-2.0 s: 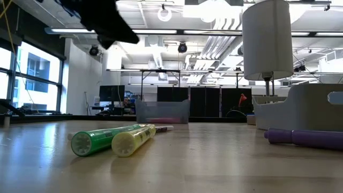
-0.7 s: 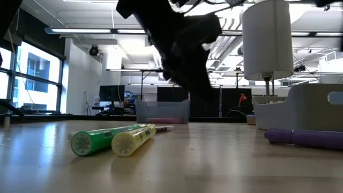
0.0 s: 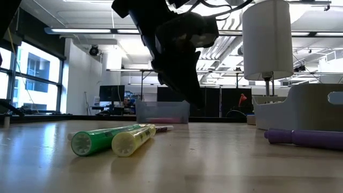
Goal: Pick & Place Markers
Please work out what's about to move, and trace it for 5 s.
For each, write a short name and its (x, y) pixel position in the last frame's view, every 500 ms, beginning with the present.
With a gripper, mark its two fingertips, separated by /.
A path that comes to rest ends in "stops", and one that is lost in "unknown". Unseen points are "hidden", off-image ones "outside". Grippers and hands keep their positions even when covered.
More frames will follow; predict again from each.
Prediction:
blue highlighter: hidden hidden hidden hidden hidden hidden hidden hidden hidden (238, 43) (200, 68)
robot's left gripper: (201, 106)/(201, 106) (201, 106)/(201, 106) (201, 106)/(202, 105) (197, 108)/(197, 107) (159, 121)/(159, 121) (138, 83)/(138, 82) (105, 72)/(104, 72) (102, 73)/(101, 72) (99, 72)/(98, 71) (97, 56)/(96, 55) (104, 64)/(104, 63)
robot's right gripper: outside outside outside (326, 132)/(326, 132) (322, 83)/(322, 83) outside outside (309, 140)/(325, 141) (321, 146)/(325, 146) (247, 48)/(249, 48) (167, 54)/(169, 55)

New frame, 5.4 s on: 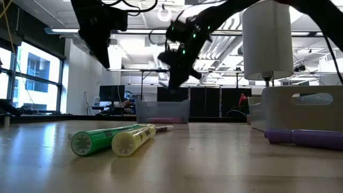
blue highlighter: (170, 88) (170, 102) (170, 115) (170, 120) stops
yellow highlighter: (140, 127) (140, 127) (140, 127) (140, 127) (140, 127) (140, 127) (142, 127) (149, 127) stops
robot's left gripper: (108, 67)/(108, 67) (106, 67)/(106, 66) (94, 61)/(94, 60) (92, 45)/(91, 44) (125, 73)/(126, 69) (146, 96)/(154, 92) (138, 122)/(148, 121) (140, 124)/(150, 124) (150, 122)/(159, 121) (138, 129)/(145, 131) (140, 133)/(141, 133)
robot's right gripper: (169, 88)/(170, 88) (174, 91)/(177, 91) (206, 86)/(206, 86) (271, 107)/(271, 107) (257, 31)/(257, 31) (290, 24)/(290, 24) (297, 18)/(297, 18) (299, 16)/(299, 16) (299, 15)/(299, 15) (298, 15)/(298, 15) (291, 15)/(291, 15)

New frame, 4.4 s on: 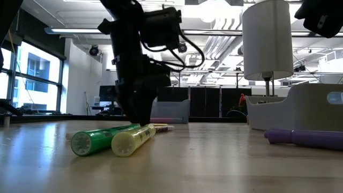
yellow highlighter: (150, 126) (149, 126) (153, 117) (162, 103) (162, 117) hidden hidden hidden hidden hidden hidden
white marker with dark red label: (152, 129) (152, 129) (152, 129) (152, 129) (152, 129) (152, 129) (152, 129) (152, 129) (152, 129) (151, 129) (160, 104)
white marker with orange bands: (88, 134) (88, 134) (88, 134) (88, 134) (88, 134) (88, 134) (88, 134) (88, 134) (88, 134) (84, 133) (69, 128)
robot's left gripper: (139, 127)/(146, 128) (140, 132)/(141, 133) (166, 92)/(167, 92) (163, 95)/(164, 95) (161, 96)/(164, 97) (175, 72)/(176, 72) (193, 57)/(193, 57) (136, 83)/(136, 83) (78, 77)/(78, 77) (56, 81)/(56, 81) (58, 81)/(58, 81)
robot's right gripper: (298, 15)/(298, 15) (293, 16)/(293, 16) (277, 15)/(277, 15) (254, 20)/(254, 20) (251, 23)/(251, 23) (256, 22)/(256, 22) (267, 16)/(267, 16) (233, 16)/(233, 16) (171, 83)/(171, 83) (173, 130)/(169, 128) (187, 136)/(186, 135)

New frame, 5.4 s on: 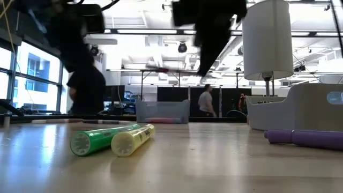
green highlighter: (104, 139) (104, 139) (104, 139) (101, 139) (83, 130) (53, 83) (5, 20) hidden hidden hidden hidden
white marker with purple bands: (107, 122) (119, 121) (124, 120) stops
robot's left gripper: (94, 71)/(92, 65) (132, 64)/(138, 54) (115, 95)/(131, 88) (109, 134)/(128, 129) (91, 144)/(98, 145) (80, 83)/(85, 81) outside outside outside outside (112, 33)/(112, 33)
robot's right gripper: (203, 74)/(202, 74) (292, 65)/(292, 65) (318, 88)/(320, 91) (307, 68)/(309, 73) (306, 64)/(307, 70) (297, 48)/(297, 56) (273, 32)/(274, 39) (254, 32)/(254, 32) (257, 23)/(257, 23) (246, 27)/(246, 27) (237, 14)/(237, 14)

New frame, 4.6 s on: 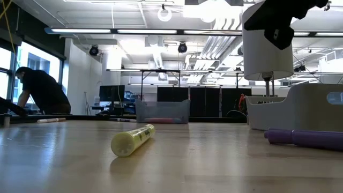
robot's left gripper: outside (110, 45)/(110, 45) (98, 68)/(98, 68) (116, 68)/(116, 68) (162, 51)/(162, 51) (177, 57)/(177, 57) (178, 66)/(178, 66) (184, 58)/(184, 58) (133, 81)/(133, 80) (78, 104)/(86, 106) (66, 104)/(78, 106)
robot's right gripper: (245, 26)/(245, 27) (234, 15)/(234, 15) (212, 38)/(212, 38) (199, 49)/(199, 49) (201, 51)/(201, 51) (183, 46)/(183, 46) (204, 49)/(204, 49) (269, 44)/(269, 44) (296, 36)/(296, 36) (280, 46)/(280, 46) (259, 58)/(259, 58)

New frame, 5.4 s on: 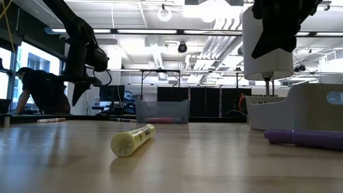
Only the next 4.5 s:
white marker with orange bands: (51, 120) (51, 120) (51, 120) (52, 120) (52, 120) (53, 121) (58, 121) (63, 121) (67, 121) (68, 121)
robot's left gripper: (61, 104)/(73, 105) (69, 103)/(82, 106) (62, 97)/(63, 98) (49, 107)/(49, 107) (43, 123)/(43, 123) (46, 123)/(46, 123) (51, 124)/(51, 124) (56, 124)/(56, 124) (70, 111)/(70, 111) (77, 113)/(77, 113)
robot's right gripper: (252, 57)/(252, 57) (252, 57)/(252, 57) (249, 53)/(249, 53) (248, 53)/(248, 53) (248, 52)/(248, 52) (244, 51)/(244, 51) stops

